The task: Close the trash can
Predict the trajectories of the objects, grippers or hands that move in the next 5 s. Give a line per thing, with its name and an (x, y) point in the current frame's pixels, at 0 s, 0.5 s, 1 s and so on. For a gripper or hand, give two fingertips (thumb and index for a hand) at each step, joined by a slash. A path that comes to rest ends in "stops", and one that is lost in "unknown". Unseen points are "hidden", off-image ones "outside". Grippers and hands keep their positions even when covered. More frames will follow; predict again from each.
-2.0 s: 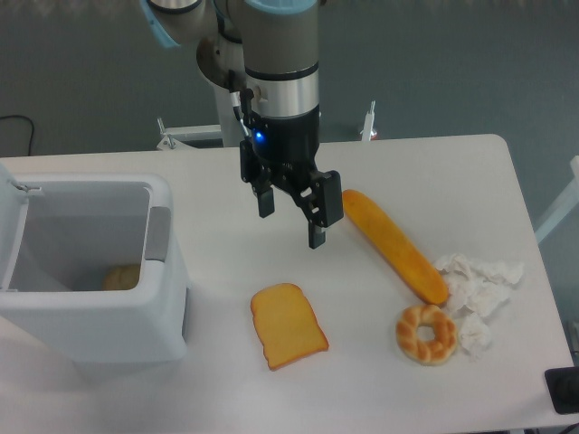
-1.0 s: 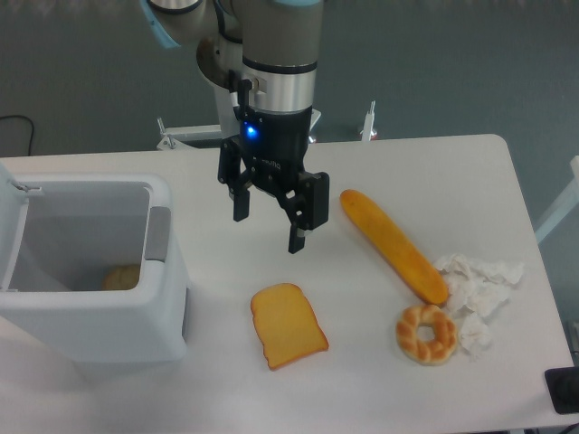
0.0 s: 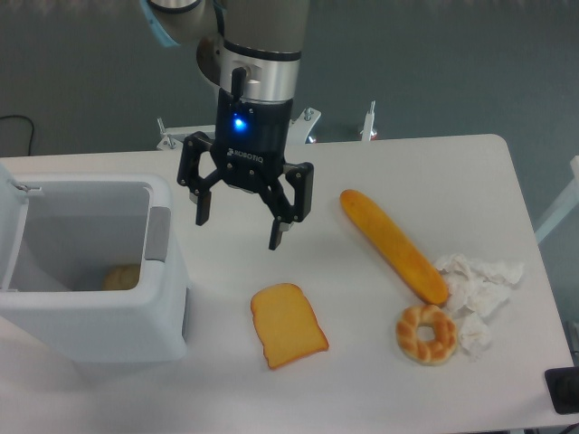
gripper: (270, 244)/(202, 221) (256, 245)/(186, 224) (221, 243)/(148, 221) (199, 213)/(122, 191) (177, 161)/(91, 139) (133, 129)/(42, 102) (52, 98)/outside outside outside outside outside

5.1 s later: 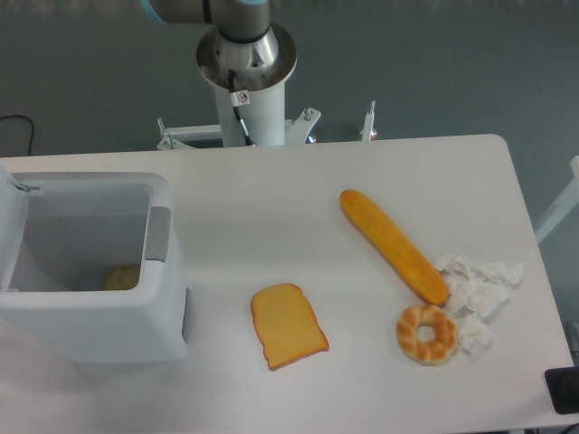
white trash can lid: (5, 222) (5, 222) (5, 221) (5, 220) (12, 217) (23, 215) (48, 222) (63, 229) (68, 233) stops
gripper: outside outside outside outside outside outside (30, 224)/outside (78, 237)/(9, 197) (112, 242)/(43, 204) (131, 245)/(62, 212) (132, 245)/(63, 213)

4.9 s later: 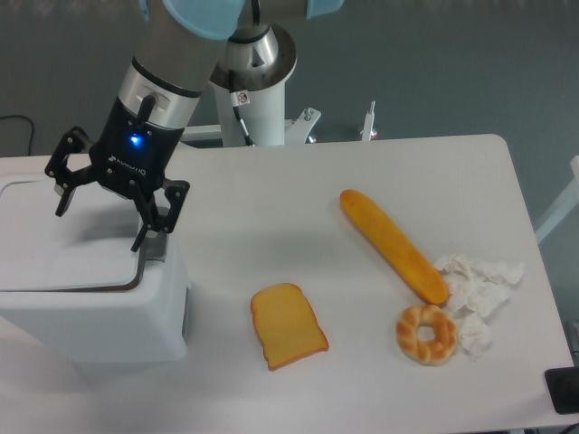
gripper: (132, 245)/(63, 213) (133, 244)/(65, 212) (146, 247)/(79, 218) (145, 244)/(77, 215) (179, 225)/(109, 205) (193, 226)/(124, 209) (193, 237)/(125, 221) (194, 247)/(127, 230) (195, 250)/(129, 233) (199, 250)/(132, 233) (211, 245)/(143, 231)

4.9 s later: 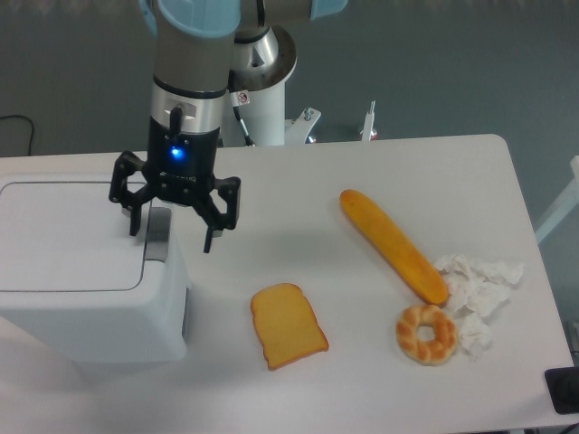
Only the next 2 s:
human hand: outside outside outside (120, 385)/(119, 361) (152, 257)/(159, 241)
gripper: (202, 248)/(134, 232) (299, 225)/(231, 222) (395, 180)/(333, 194) (495, 81)/(436, 92) (528, 5)/(470, 11)

